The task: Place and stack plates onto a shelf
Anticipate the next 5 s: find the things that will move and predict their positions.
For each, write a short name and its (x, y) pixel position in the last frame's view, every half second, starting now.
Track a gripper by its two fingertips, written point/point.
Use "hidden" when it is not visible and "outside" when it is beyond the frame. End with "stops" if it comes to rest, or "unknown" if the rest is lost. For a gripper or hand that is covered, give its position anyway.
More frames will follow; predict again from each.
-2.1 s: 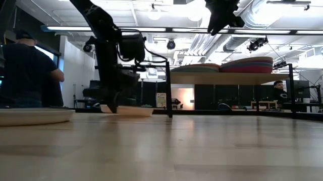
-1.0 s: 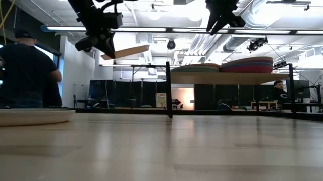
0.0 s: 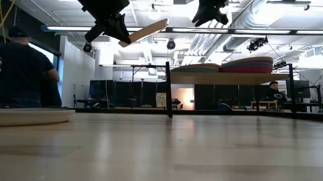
orange plate: (144, 33) (145, 32) (145, 33) (145, 33) (145, 40) (146, 48) (147, 51) (148, 51) (148, 49) (148, 48) (152, 45)
robot's left gripper: (131, 42)/(131, 42) (131, 42)/(131, 42) (131, 42)/(130, 42) (130, 42)/(130, 42) (123, 49)/(123, 49) (122, 53)/(122, 53) (124, 59)/(124, 59) (124, 58)/(124, 58) (125, 57)/(125, 57) (126, 57)/(125, 57) (128, 56)/(124, 59)
robot's right gripper: (193, 23)/(195, 26) (192, 28)/(194, 31) (188, 40)/(190, 43) (189, 42)/(191, 45) (180, 35)/(182, 38) (176, 32)/(178, 35) (174, 36)/(177, 39) (171, 44)/(175, 47) (169, 46)/(171, 48) (170, 47)/(170, 48) (171, 49)/(171, 49)

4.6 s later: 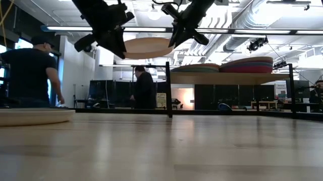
orange plate: (148, 48) (153, 45) (165, 43) (186, 46) (195, 54) (194, 62) (194, 63) stops
robot's left gripper: (126, 57)/(125, 58) (128, 54)/(124, 58) (132, 33)/(130, 37) (120, 38)/(119, 41) (117, 44)/(118, 46) (116, 45)/(117, 48) (115, 45)/(117, 47) (115, 45)/(117, 47) (109, 50)/(110, 52) (85, 72)/(83, 74) (71, 87)/(66, 88)
robot's right gripper: (170, 48)/(170, 48) (172, 49)/(172, 49) (187, 47)/(187, 47) (207, 47)/(207, 47) (214, 55)/(214, 55) (213, 61)/(213, 61) (213, 62)/(213, 62) (211, 62)/(215, 64) (210, 57)/(213, 59) (208, 45)/(210, 48) (203, 38)/(205, 42)

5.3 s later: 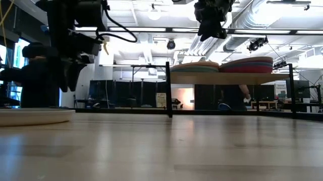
beige plate: (29, 117) (29, 117) (31, 117) (34, 118) (60, 111) (113, 90) (122, 83) (131, 75) (140, 67) (146, 60) (152, 53)
robot's left gripper: (72, 91)/(66, 92) (76, 101)/(68, 102) (72, 117)/(63, 118) (70, 116)/(70, 116) (92, 103)/(92, 103) (119, 77)/(119, 77) (134, 57)/(134, 57) (133, 56)/(133, 56) (134, 53)/(134, 53) (140, 41)/(140, 41) (144, 37)/(144, 37)
robot's right gripper: (200, 36)/(201, 40) (198, 36)/(200, 40) (198, 36)/(200, 40) (198, 36)/(200, 40) (199, 36)/(201, 40) (199, 38)/(202, 43) (199, 37)/(203, 43) (192, 34)/(195, 39) (182, 26)/(186, 31) (175, 24)/(179, 29) (174, 29)/(177, 32)

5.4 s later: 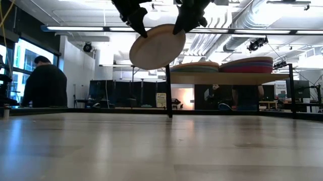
beige plate: (157, 47) (157, 45) (159, 44) (166, 44) (179, 45) (192, 50) (196, 55) (195, 58) (194, 60) stops
robot's left gripper: (145, 37)/(145, 37) (147, 35)/(147, 36) (150, 34)/(150, 35) (152, 19)/(154, 20) (141, 24)/(143, 25) (139, 26)/(140, 27) stops
robot's right gripper: (175, 34)/(177, 36) (178, 37)/(178, 37) (181, 39)/(181, 39) (184, 40)/(184, 40) (202, 41)/(202, 41) (210, 47)/(210, 47) (212, 57)/(212, 57) (212, 59)/(212, 59) (211, 61)/(211, 61) (210, 62)/(212, 63) (208, 61)/(214, 64)

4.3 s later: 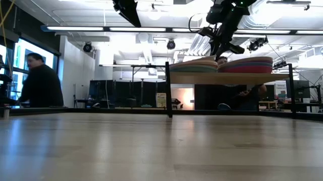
robot's left gripper: (138, 27)/(140, 27) (138, 27)/(140, 27) (134, 25)/(135, 25) (129, 24)/(131, 24) (107, 13)/(108, 11) (90, 23)/(91, 21) (85, 33)/(86, 29) (91, 47)/(91, 43) (91, 65)/(91, 62) (91, 70)/(91, 68) (91, 70)/(91, 69)
robot's right gripper: (211, 62)/(211, 62) (208, 61)/(213, 63) (207, 60)/(213, 63) (211, 57)/(218, 61) (217, 36)/(222, 41) (219, 1)/(221, 7) outside (237, 3)/(235, 11) (236, 36)/(234, 42) (236, 53)/(234, 58) (239, 61)/(237, 65)

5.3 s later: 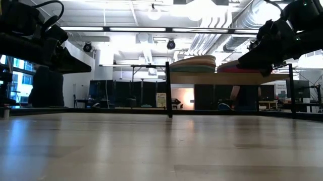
robot's left gripper: (91, 70)/(91, 69) (91, 70)/(91, 68) (91, 61)/(90, 60) stops
robot's right gripper: (239, 61)/(237, 66) (239, 62)/(238, 68) (246, 50)/(244, 56) (250, 36)/(248, 42) (258, 28)/(253, 36) (263, 24)/(256, 32) stops

